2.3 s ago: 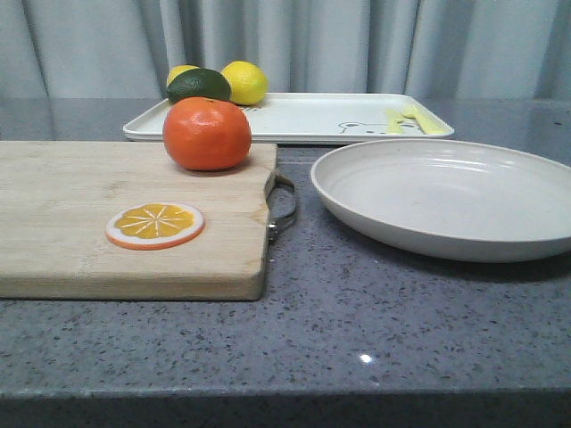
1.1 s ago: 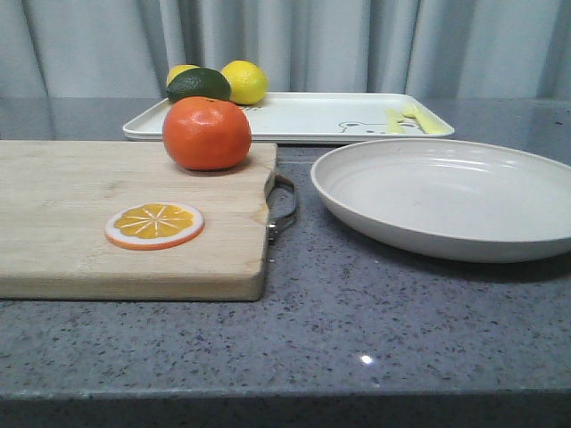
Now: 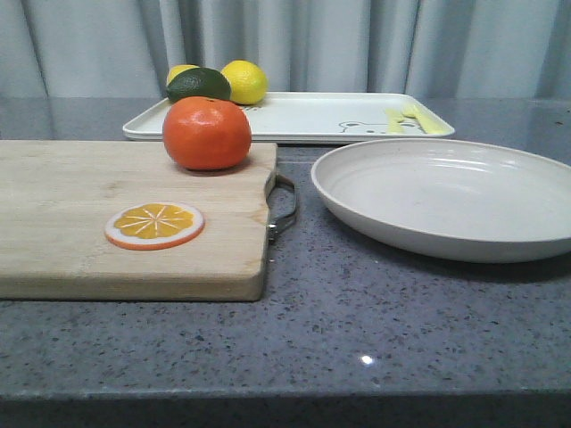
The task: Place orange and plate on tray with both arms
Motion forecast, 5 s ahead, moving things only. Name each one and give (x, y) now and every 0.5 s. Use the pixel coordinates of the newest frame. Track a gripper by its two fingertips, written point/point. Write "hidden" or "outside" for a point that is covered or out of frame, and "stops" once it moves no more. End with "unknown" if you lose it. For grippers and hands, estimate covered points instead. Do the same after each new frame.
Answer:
whole orange: (207, 134) (207, 134) (207, 134) (207, 134) (207, 134) (207, 134) (209, 133) (243, 88) (333, 86) (439, 142) (445, 166)
robot's left gripper: outside outside outside outside (174, 54)/(235, 42) (189, 111)/(249, 101) (196, 127)/(249, 119) (206, 108)/(253, 99) (322, 60)/(376, 45) (425, 156)/(487, 149) (416, 158)/(497, 152)

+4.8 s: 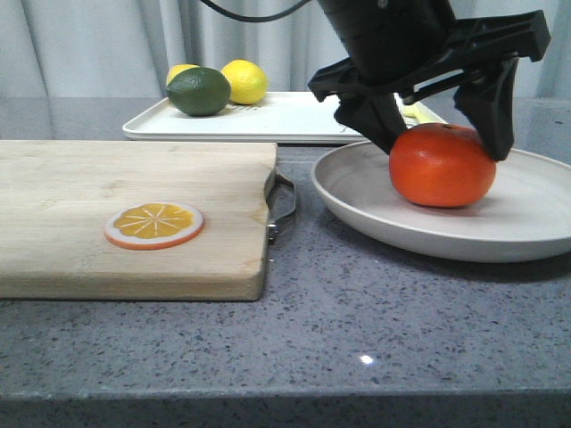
whole orange: (443, 165) (446, 167) (446, 167) (446, 167) (446, 167) (446, 167) (446, 167) (446, 167) (446, 168) (442, 159) (418, 101)
round off-white plate: (455, 198) (455, 198) (455, 198) (455, 198) (455, 198) (455, 198) (455, 198) (455, 198) (455, 200) (454, 190) (438, 124)
robot's left gripper: (422, 155)/(493, 149) (415, 140)/(495, 132) (407, 31)/(439, 24) outside outside outside outside stops
robot's right gripper: outside outside outside outside outside outside outside (558, 173)/outside (558, 191)/outside (566, 185)/outside (554, 94)/(559, 96)

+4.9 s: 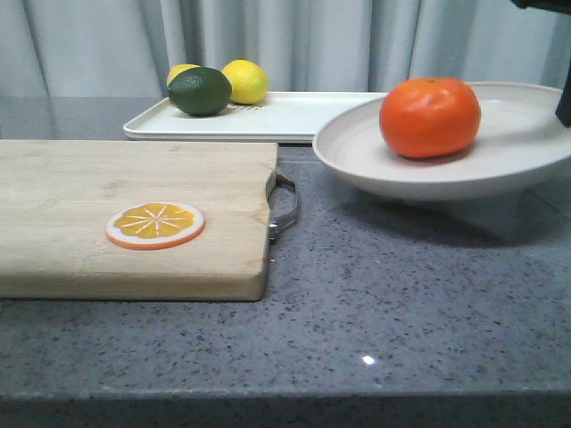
whole orange: (430, 118) (368, 33) (346, 51) (323, 68) (300, 86) (292, 95) (287, 95) stops
round off-white plate: (451, 141) (386, 56) (360, 70) (333, 84) (307, 98) (304, 109) stops
robot's right gripper: (563, 116)/(568, 117) (488, 45)/(493, 47) (411, 50)/(414, 52) (381, 90)/(384, 91) (377, 103)/(380, 104) (369, 94)/(385, 103) (393, 46)/(399, 48) outside outside outside outside

